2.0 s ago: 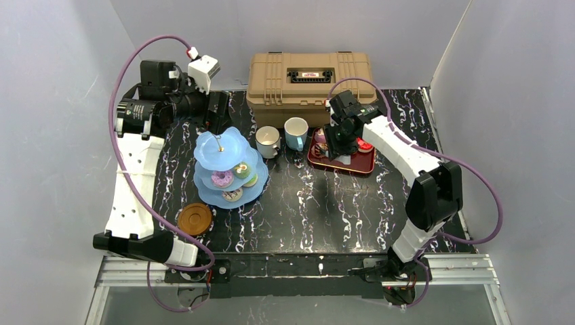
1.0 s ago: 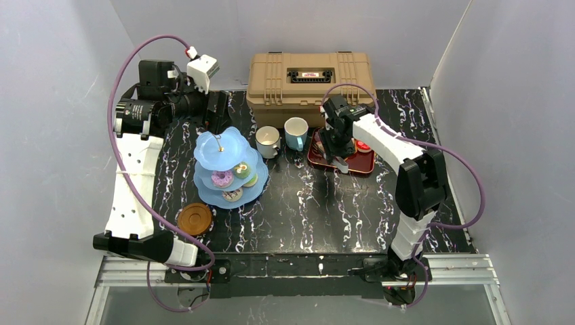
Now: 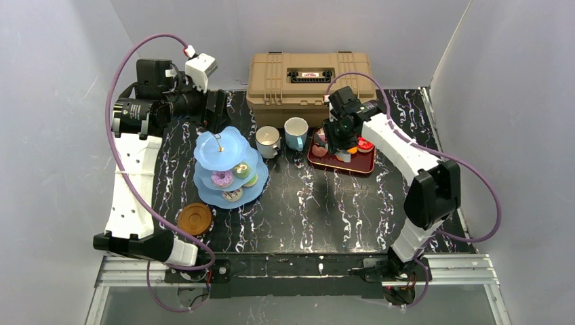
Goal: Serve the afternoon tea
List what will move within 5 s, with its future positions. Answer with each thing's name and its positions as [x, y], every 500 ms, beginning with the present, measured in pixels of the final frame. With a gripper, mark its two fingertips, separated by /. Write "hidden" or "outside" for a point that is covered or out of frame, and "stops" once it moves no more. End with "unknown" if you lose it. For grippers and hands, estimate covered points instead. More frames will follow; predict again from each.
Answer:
metal serving tongs: [332, 149] [332, 149] [330, 152] [334, 152] [323, 136] [315, 113] [312, 97] [311, 96] [310, 95] [310, 98] [310, 101]
robot's left gripper: [205, 106]/[231, 121] [208, 106]/[232, 122] [283, 137]/[284, 171] [306, 130]/[302, 156] [301, 136]/[301, 142] [287, 125]/[290, 131] [291, 116]/[295, 122] [292, 115]/[296, 121] [290, 115]/[294, 120] [295, 122]/[298, 128] [294, 123]/[297, 129]
robot's right gripper: [330, 153]/[341, 150] [332, 152]/[342, 149] [324, 154]/[333, 152] [317, 153]/[323, 152] [309, 143]/[320, 142] [321, 105]/[341, 105] [310, 103]/[327, 106] [306, 106]/[321, 109] [302, 111]/[315, 111] [301, 107]/[311, 107] [297, 109]/[304, 109]

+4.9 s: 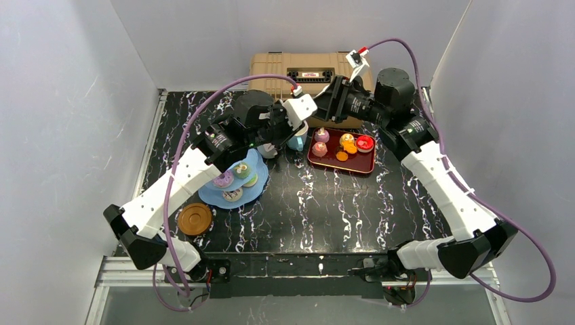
metal serving tongs: [310, 101] [310, 101] [311, 132] [325, 137] [325, 137] [324, 136] [324, 135] [324, 135] [326, 128] [302, 118] [263, 120]
salmon pink cupcake: [319, 149] [319, 149] [319, 149] [319, 149] [319, 149] [320, 149] [320, 149] [321, 149] [321, 141] [292, 135] [253, 139]
robot's left gripper: [294, 123]/[298, 129] [292, 119]/[297, 127] [278, 106]/[297, 136] [240, 104]/[265, 128] [228, 101]/[254, 122] [226, 98]/[253, 119] [226, 95]/[253, 117] [226, 95]/[253, 117] [223, 95]/[250, 115] [198, 89]/[227, 99] [185, 92]/[215, 98]
robot's right gripper: [298, 108]/[305, 108] [295, 111]/[301, 111] [312, 125]/[321, 124] [327, 137]/[338, 135] [325, 130]/[337, 128] [323, 131]/[336, 128] [320, 133]/[333, 131] [319, 131]/[330, 129] [323, 127]/[334, 124] [306, 115]/[317, 110] [257, 118]/[268, 109]

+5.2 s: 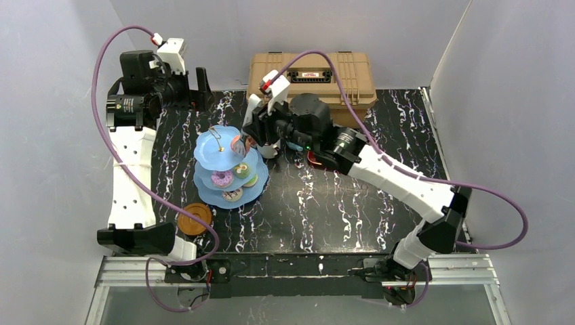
metal serving tongs: [246, 127] [239, 125] [236, 125] [234, 127] [234, 127] [250, 116] [300, 107] [345, 115] [361, 120] [366, 124] [367, 126]
robot's right gripper: [244, 127]/[254, 118] [237, 125]/[248, 116] [232, 127]/[242, 118] [232, 127]/[242, 118] [231, 128]/[242, 117] [237, 118]/[249, 108] [301, 104]/[312, 99] [344, 112]/[356, 110] [359, 111]/[371, 111] [369, 114]/[382, 115] [365, 117]/[381, 117]

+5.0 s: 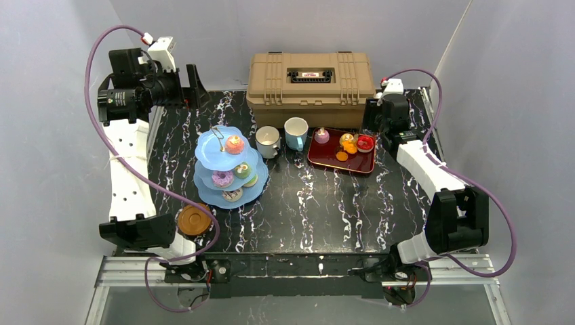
metal serving tongs: [367, 126] [369, 125] [369, 125] [369, 127] [370, 125] [371, 121] [320, 115] [270, 120] [260, 134] [269, 140] [273, 141]
red fruit tart: [365, 144] [365, 144] [365, 144] [365, 144] [365, 141] [367, 138] [317, 134] [269, 141] [263, 156] [274, 160] [277, 161]
robot's left gripper: [183, 95]/[210, 98] [183, 95]/[210, 98] [183, 95]/[210, 98] [183, 95]/[210, 98] [183, 95]/[210, 98] [184, 95]/[209, 98] [180, 95]/[203, 96] [161, 96]/[183, 94] [180, 106]/[196, 110] [211, 130]/[224, 138] [212, 129]/[226, 134]
robot's right gripper: [365, 117]/[381, 117] [370, 116]/[386, 116] [368, 116]/[383, 117] [366, 120]/[381, 121] [367, 119]/[381, 120] [368, 114]/[382, 113] [316, 108]/[331, 103] [262, 124]/[276, 115] [255, 136]/[269, 126] [265, 139]/[279, 130] [270, 139]/[284, 130]

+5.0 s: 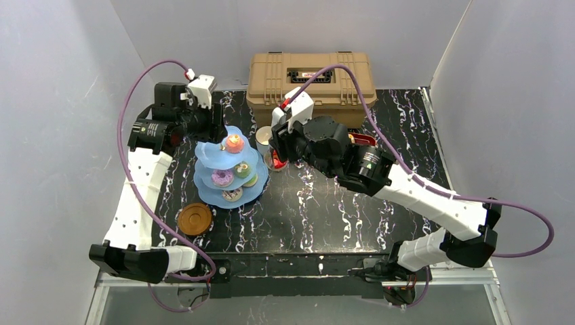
blue tiered cake stand: [230, 171] [230, 171] [230, 171] [231, 172] [231, 172] [237, 173] [245, 178] [252, 183] [259, 189] stops
metal serving tongs: [273, 141] [275, 142] [275, 143] [275, 143] [275, 143] [276, 142] [283, 145] [292, 151] [299, 158] [297, 161] [292, 166]
salmon pink cupcake: [234, 145] [234, 145] [232, 151] [231, 153] [230, 155] [233, 157] [238, 163] [243, 171] [247, 178] stops
red fruit tart: [278, 161] [279, 161] [279, 161] [279, 161] [279, 161] [280, 159] [284, 162] [291, 168] [297, 175] [295, 178] [290, 183]
robot's left gripper: [211, 129]/[226, 133] [215, 127]/[228, 130] [214, 123]/[220, 125] [212, 122]/[222, 125] [217, 128]/[219, 129] [223, 126]/[224, 126] [235, 129]/[235, 130] [243, 138]/[244, 139] [249, 151]/[249, 152] [250, 145]/[252, 159] [245, 133]/[253, 161]
robot's right gripper: [270, 140]/[284, 130] [271, 141]/[286, 131] [272, 141]/[286, 132] [272, 141]/[285, 131] [272, 141]/[286, 131] [273, 139]/[287, 130] [281, 144]/[295, 135] [295, 152]/[309, 143] [295, 156]/[309, 148] [293, 161]/[306, 152] [289, 166]/[301, 157]

